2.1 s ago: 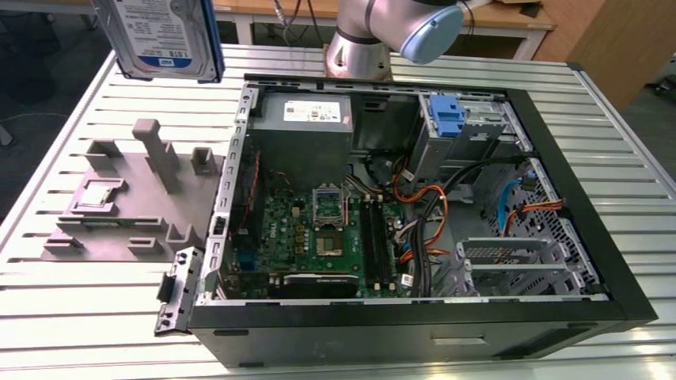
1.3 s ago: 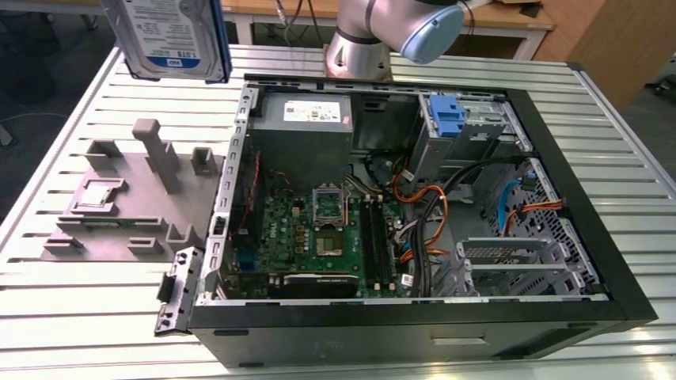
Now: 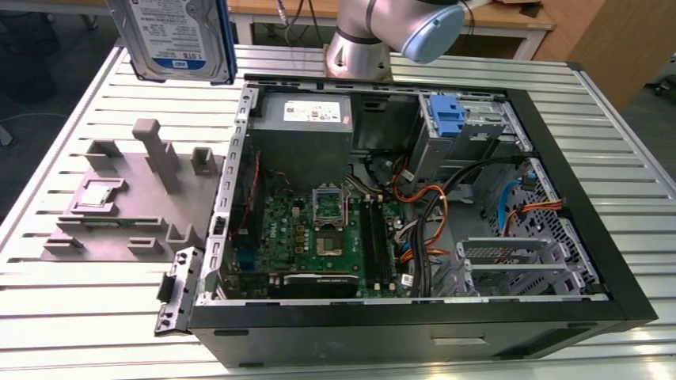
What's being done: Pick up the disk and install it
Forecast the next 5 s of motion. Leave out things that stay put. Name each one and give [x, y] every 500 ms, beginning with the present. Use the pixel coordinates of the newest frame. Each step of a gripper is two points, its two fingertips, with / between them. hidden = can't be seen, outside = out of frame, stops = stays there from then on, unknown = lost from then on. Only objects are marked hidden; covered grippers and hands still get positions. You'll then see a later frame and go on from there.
hard disk in blue caddy: [171, 27] [172, 27] [175, 27] [178, 27] [183, 27] [189, 27] [195, 28] [201, 28] [205, 28] [208, 28] [212, 28]

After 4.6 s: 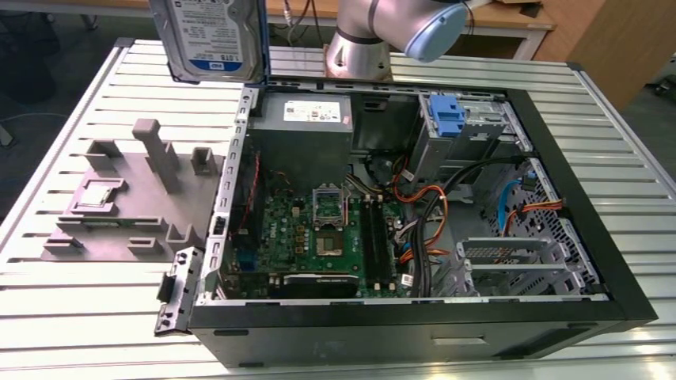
hard disk in blue caddy: [209, 28] [212, 28] [216, 28] [218, 28] [222, 28] [226, 28] [229, 29] [231, 30] [235, 30] [238, 30] [242, 30]

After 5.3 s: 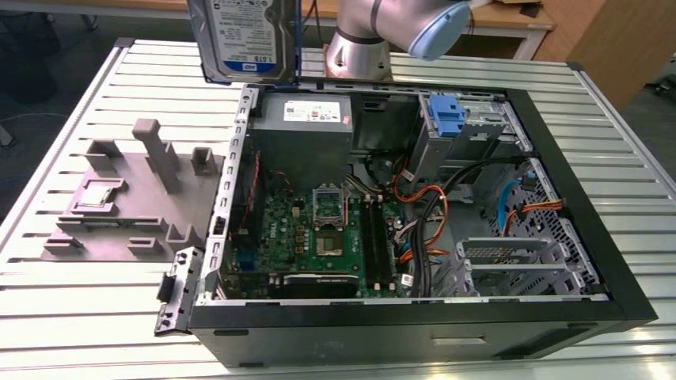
hard disk in blue caddy: [244, 30] [248, 30] [252, 30] [255, 30] [258, 30] [261, 30] [264, 31] [268, 31] [271, 31] [274, 31] [278, 31]

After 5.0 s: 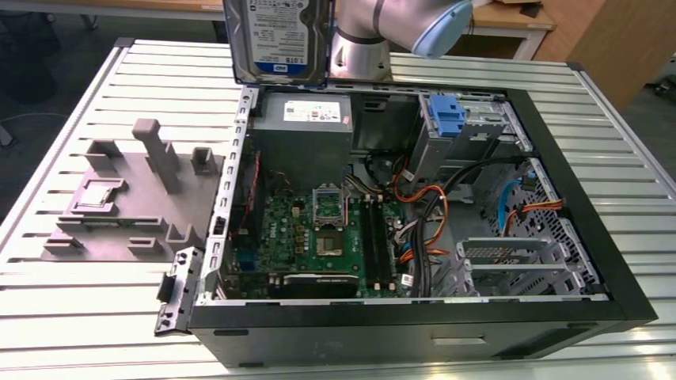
hard disk in blue caddy: [278, 31] [279, 31] [280, 31] [281, 31] [283, 31] [284, 31] [286, 31] [288, 31] stops

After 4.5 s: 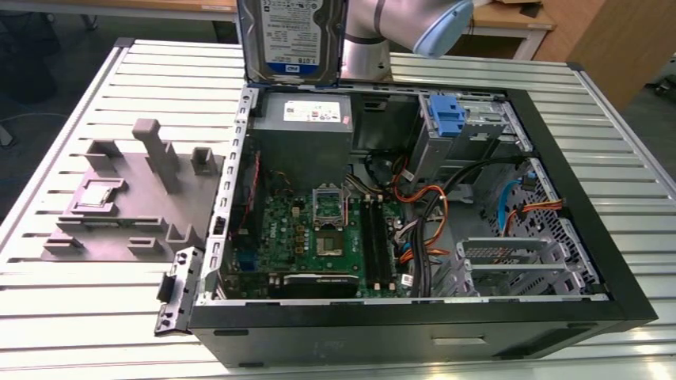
hard disk in blue caddy: [292, 31] [293, 31] [295, 31] [297, 31] [298, 31] [300, 31] [301, 31] [303, 31] [304, 32] [305, 37] [309, 43]
gripper: outside outside outside outside outside outside outside outside outside outside outside/[269, 6]

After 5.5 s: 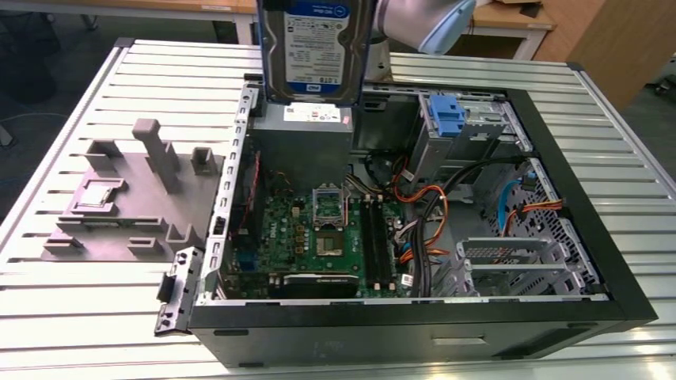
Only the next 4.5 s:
hard disk in blue caddy: [316, 46] [326, 47] [332, 48] [334, 50] [336, 52] [337, 53] [341, 56] [346, 60] [352, 62] [352, 62]
gripper: outside/[280, 9] outside/[295, 11] outside/[296, 11] outside/[296, 11] outside/[297, 11] outside/[301, 14] [304, 8]/[303, 23] [314, 13]/[314, 27] stops

